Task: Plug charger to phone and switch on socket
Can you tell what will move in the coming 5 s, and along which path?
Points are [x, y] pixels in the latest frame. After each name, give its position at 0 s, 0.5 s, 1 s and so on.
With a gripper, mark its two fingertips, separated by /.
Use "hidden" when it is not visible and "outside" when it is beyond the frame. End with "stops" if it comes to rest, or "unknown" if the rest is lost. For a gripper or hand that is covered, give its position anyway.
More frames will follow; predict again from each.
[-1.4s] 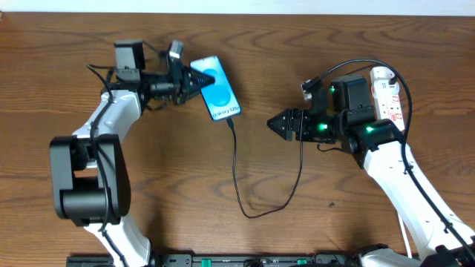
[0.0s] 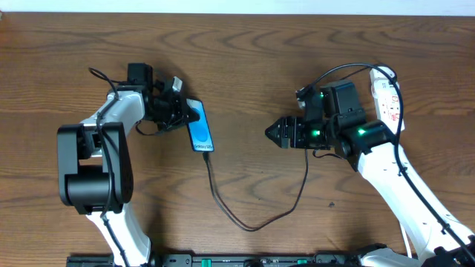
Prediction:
blue-screen smartphone: [199, 125] [193, 127] [187, 128] [181, 129] stops
robot's left gripper: [197, 119]/[198, 118] [192, 122]/[197, 120] [184, 123]/[192, 120] [160, 125]/[177, 121] [147, 114]/[167, 110] [113, 92]/[152, 85] stops
robot's right gripper: [267, 132]/[289, 134] [268, 132]/[289, 134] [268, 132]/[290, 133] [268, 132]/[290, 133] [268, 134]/[292, 134] [302, 133]/[340, 128] [336, 159]/[383, 150] [351, 152]/[401, 149] [347, 140]/[391, 136] [332, 154]/[371, 150] [330, 154]/[369, 149]

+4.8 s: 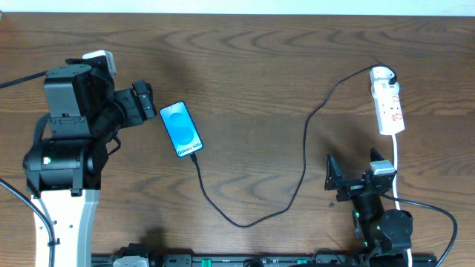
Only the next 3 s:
robot's left gripper: [110, 92]/[151, 85] [110, 92]/[151, 85] [94, 100]/[138, 92] [114, 122]/[157, 123] [127, 150]/[167, 154] stops

